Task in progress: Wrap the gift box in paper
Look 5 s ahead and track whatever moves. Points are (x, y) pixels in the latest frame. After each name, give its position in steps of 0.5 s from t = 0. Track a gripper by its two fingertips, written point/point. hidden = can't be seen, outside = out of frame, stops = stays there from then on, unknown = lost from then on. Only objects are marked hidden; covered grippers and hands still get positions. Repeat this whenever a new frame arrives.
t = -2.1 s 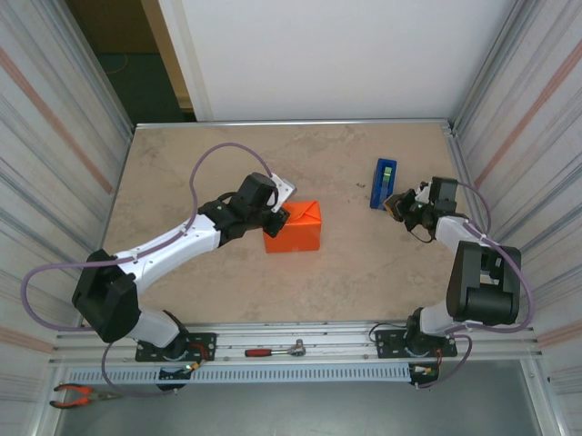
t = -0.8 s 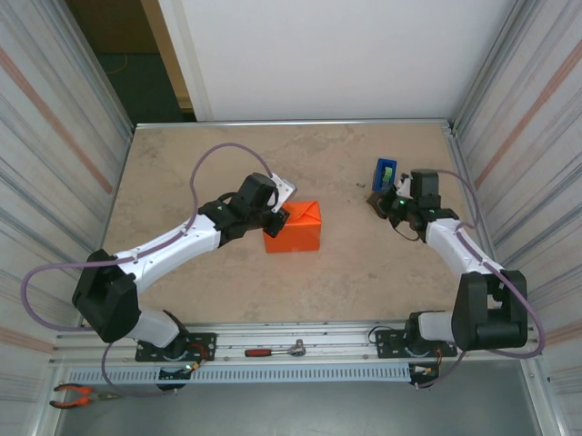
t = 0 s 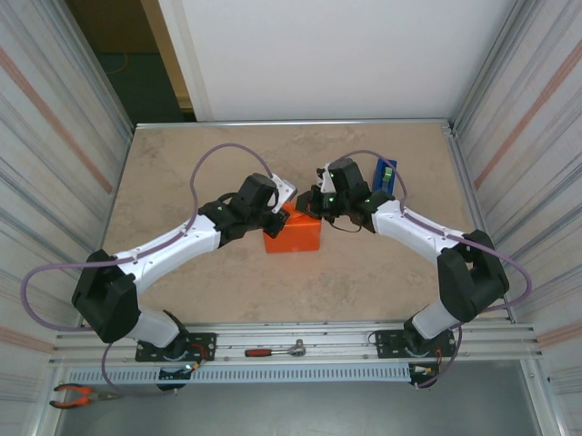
robot's left gripper: (282, 213)/(286, 216) (277, 195)/(286, 201) (286, 207)/(291, 211) (284, 212)/(289, 215) stops
robot's right gripper: (295, 206)/(295, 206) (295, 206)/(295, 206) (296, 206)/(296, 206) (296, 206)/(296, 206) (366, 158)/(369, 162) (401, 175)/(405, 186) (386, 183)/(390, 192) (385, 184)/(388, 189) (385, 185)/(386, 187) (385, 184)/(385, 184) (380, 189)/(380, 189)

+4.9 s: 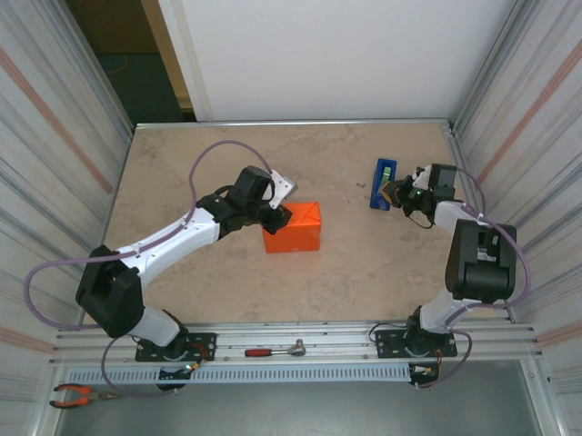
piece of clear tape: (382, 193) (381, 200) (379, 205) (374, 208) (370, 211) (374, 214) (372, 208) (365, 197) (334, 196) (309, 213) (301, 216)
robot's right gripper: (381, 189)/(381, 189) (382, 198)/(382, 198) (382, 209)/(382, 209) (375, 205)/(375, 205) (369, 204)/(369, 204) (385, 209)/(385, 209) (369, 209)/(369, 209) (365, 198)/(365, 198) (336, 197)/(336, 197) (312, 212)/(312, 212) (302, 213)/(302, 213)

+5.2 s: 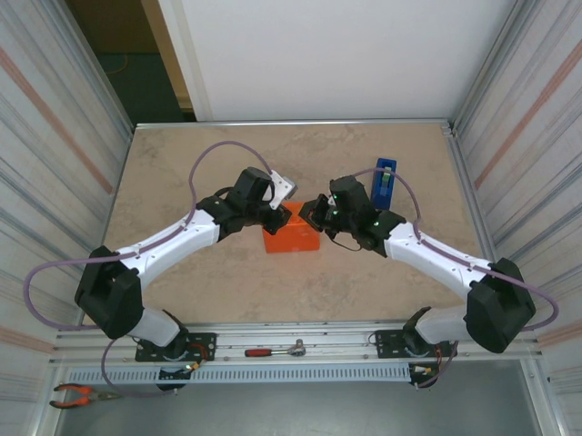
robot's left gripper: (285, 212)/(289, 215) (286, 212)/(289, 215) (277, 209)/(279, 211) (288, 196)/(290, 198) (293, 204)/(295, 205) (291, 207)/(293, 207) (298, 196)/(300, 196) (299, 203)/(301, 204) (295, 189)/(297, 190) (288, 211)/(290, 212) (289, 220)/(291, 220)

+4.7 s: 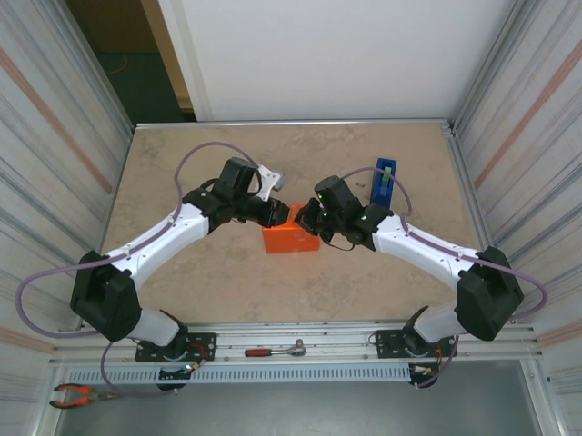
robot's right gripper: (298, 219)/(298, 219) (298, 220)/(298, 220) (297, 219)/(299, 221) (298, 219)/(301, 221) (297, 218)/(302, 222) (295, 217)/(302, 222) (294, 216)/(303, 221) (295, 217)/(307, 223) (310, 215)/(321, 221) (333, 200)/(337, 203) (306, 207)/(307, 207)

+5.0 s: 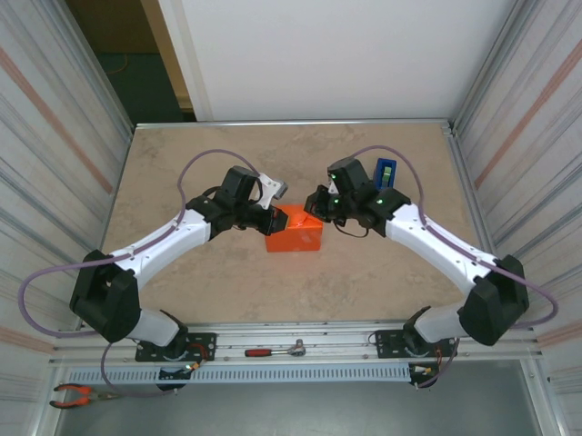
robot's right gripper: (307, 206)/(307, 207) (292, 199)/(292, 199) (296, 199)/(296, 199) (291, 201)/(291, 201) (291, 210)/(291, 210) (294, 218)/(294, 218) (295, 226)/(295, 226) (298, 234)/(298, 234) (300, 235)/(300, 235) stops

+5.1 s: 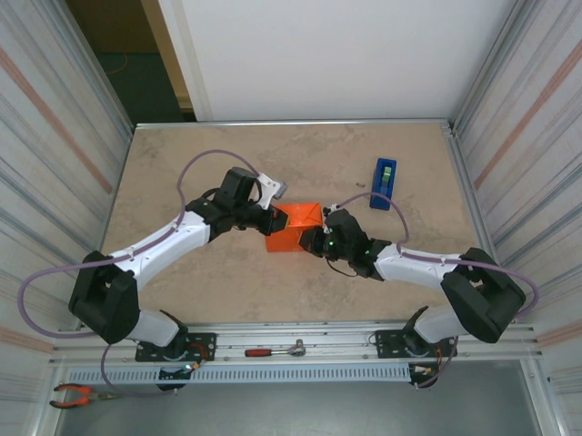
robot's left gripper: (289, 221)/(289, 221) (289, 222)/(289, 222) (289, 222)/(289, 222) (289, 224)/(289, 224) (289, 224)/(289, 224) (289, 218)/(289, 218) (281, 187)/(287, 188) (270, 175)/(285, 178) (301, 179)/(302, 179) (302, 196)/(302, 196) (298, 200)/(299, 200)
robot's right gripper: (300, 238)/(300, 238) (298, 240)/(298, 240) (308, 253)/(308, 253) (315, 239)/(315, 239) (298, 223)/(298, 223) (297, 223)/(297, 223) (300, 216)/(300, 216) (310, 249)/(310, 249) (300, 253)/(300, 253) (306, 253)/(306, 253) (309, 251)/(309, 251)

